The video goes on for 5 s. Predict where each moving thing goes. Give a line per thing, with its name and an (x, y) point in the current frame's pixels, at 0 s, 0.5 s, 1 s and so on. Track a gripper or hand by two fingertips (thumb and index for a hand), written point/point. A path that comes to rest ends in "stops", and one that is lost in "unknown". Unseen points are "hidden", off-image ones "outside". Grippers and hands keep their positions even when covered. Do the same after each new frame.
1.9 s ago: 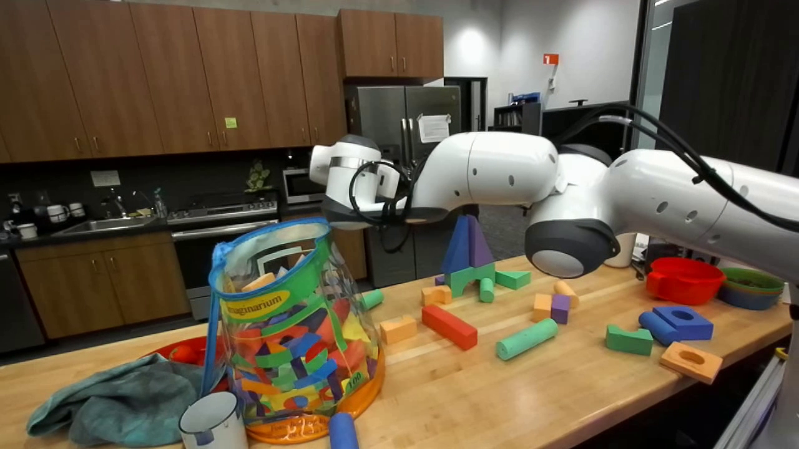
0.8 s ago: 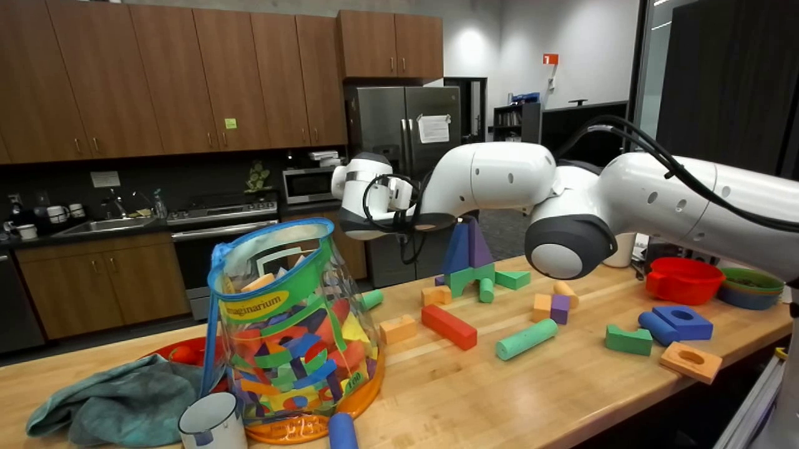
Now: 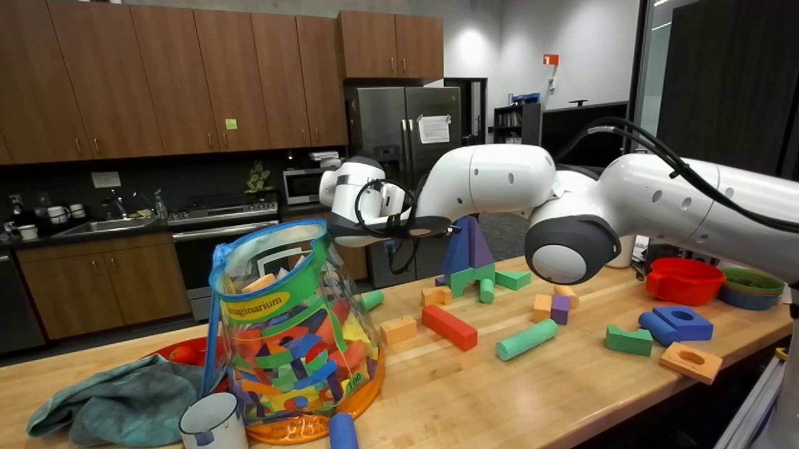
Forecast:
gripper: (463, 227)/(459, 202) (463, 228)/(459, 203) (461, 226)/(457, 201) (461, 213)/(457, 187) (468, 219)/(464, 193) (473, 222)/(469, 197) (480, 226)/(474, 203) (486, 219)/(477, 199) (485, 225)/(475, 212) (482, 225)/(473, 215) (482, 221)/(479, 217)

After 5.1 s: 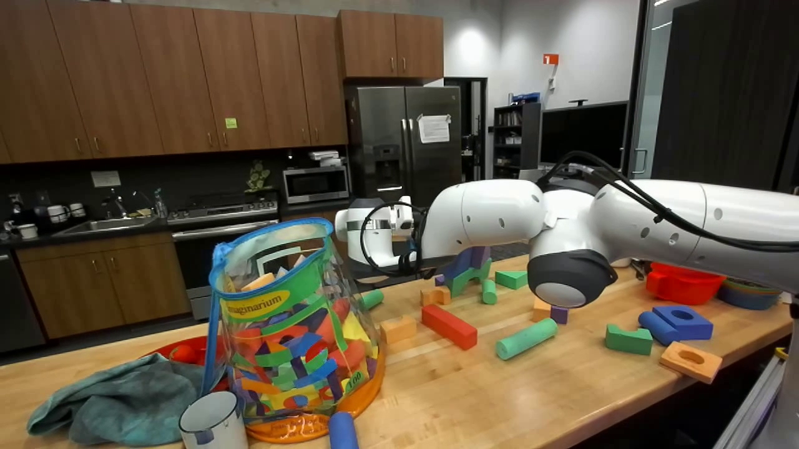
blue triangular block: (459, 251) (459, 242) (452, 234) (435, 220) (417, 192) (400, 256) hidden hidden hidden hidden hidden
purple triangular block: (479, 247) (486, 263) (489, 273) stops
green arch block: (469, 277) (457, 277) (449, 277) stops
gripper: (482, 219)/(480, 217) (481, 206)/(481, 206) (477, 197)/(477, 197) (456, 194)/(456, 194) (443, 163)/(443, 163) (414, 167)/(414, 167) (402, 189)/(402, 189) (415, 201)/(416, 194) (425, 222)/(428, 205) (438, 247)/(441, 225) (437, 257)/(447, 238)

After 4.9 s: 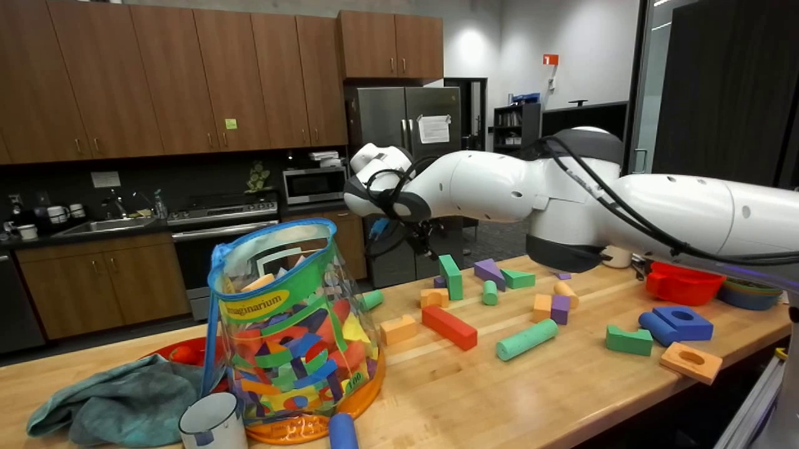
gripper: (438, 256)/(447, 236) (430, 265)/(449, 250) (445, 266)/(465, 252) (446, 264)/(466, 250) (448, 268)/(469, 255) (436, 285)/(456, 270) (437, 283)/(457, 268) (448, 276)/(469, 262) (445, 279)/(465, 265) stops

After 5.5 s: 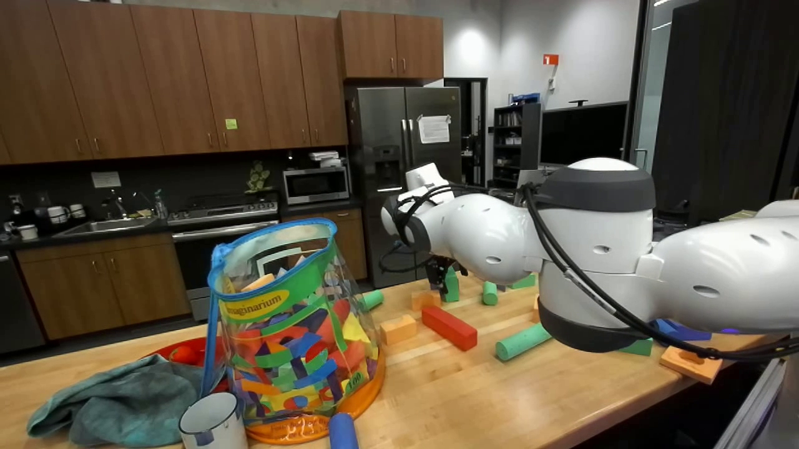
gripper: (447, 290)/(465, 273) (452, 297)/(466, 283) (455, 293)/(462, 286) (468, 276)/(468, 275) (478, 263)/(483, 259) (465, 266)/(477, 257) (444, 262)/(466, 249) (434, 268)/(456, 254) (424, 277)/(446, 261) (429, 278)/(450, 262) (435, 273)/(457, 257)

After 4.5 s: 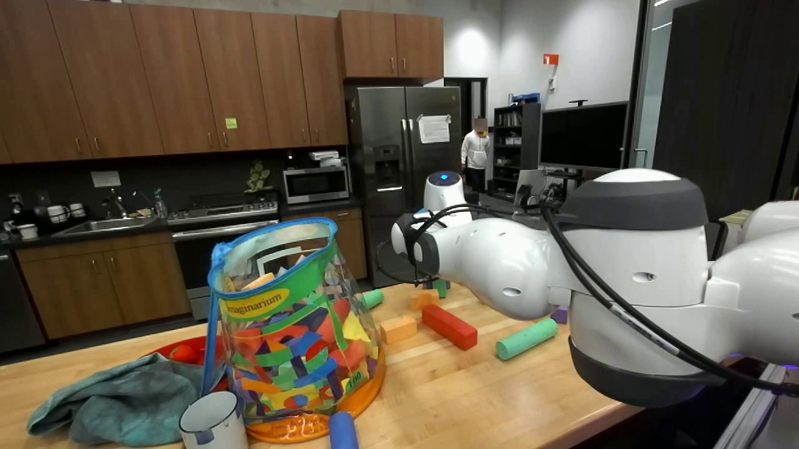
green arch block: (438, 277) (444, 277) hidden hidden hidden (471, 201) (466, 213) (463, 217) (455, 218) (448, 219) (435, 228)
human hand on the left: (464, 167)/(463, 170) (478, 170)/(477, 172) (486, 175)/(485, 178) outside outside outside outside outside outside outside (377, 228)/(375, 232)
human hand on the right: outside (502, 171)/(503, 173) (514, 172)/(515, 176) outside outside (535, 189)/(536, 193) (536, 200)/(537, 205) (516, 204)/(517, 209) (468, 215)/(470, 220) (420, 226)/(422, 231) (391, 232)/(393, 237)
gripper: (430, 278)/(451, 261) (436, 273)/(457, 257) (449, 283)/(462, 268) (473, 271)/(477, 260) (490, 226)/(491, 214) (491, 201)/(488, 190) (485, 219)/(479, 208) (485, 216)/(476, 208) (475, 213)/(464, 206) (468, 211)/(456, 204) (464, 206)/(450, 200)

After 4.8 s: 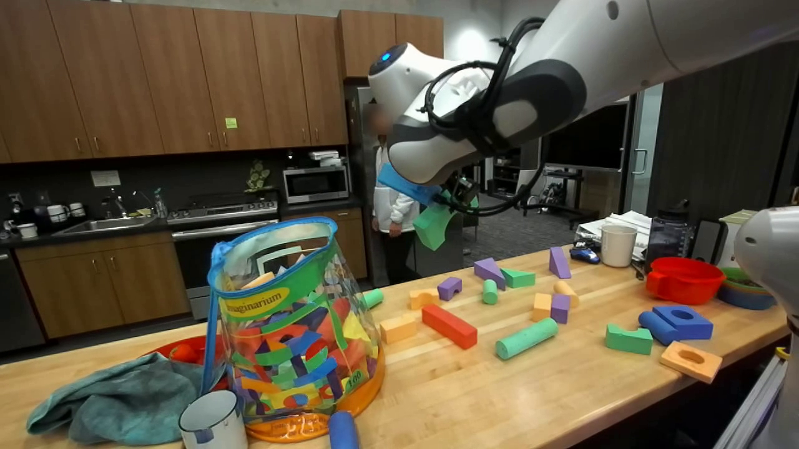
green arch block: (443, 220) (424, 241) (409, 259) (414, 251) (410, 226) (399, 203) (367, 186) (313, 172) (285, 219) (282, 312) (282, 336)
human hand on the left: (377, 228)/(375, 232) outside outside (107, 259)/(100, 266) outside outside outside outside outside outside outside
gripper: (467, 207)/(454, 201) (450, 216)/(436, 211) (434, 242)/(418, 237) (441, 240)/(426, 234) (435, 225)/(426, 216) (425, 208)/(421, 197) (390, 193)/(392, 182) (333, 193)/(338, 179) (301, 231)/(303, 212) (330, 252)/(328, 216) (333, 217)/(338, 181)

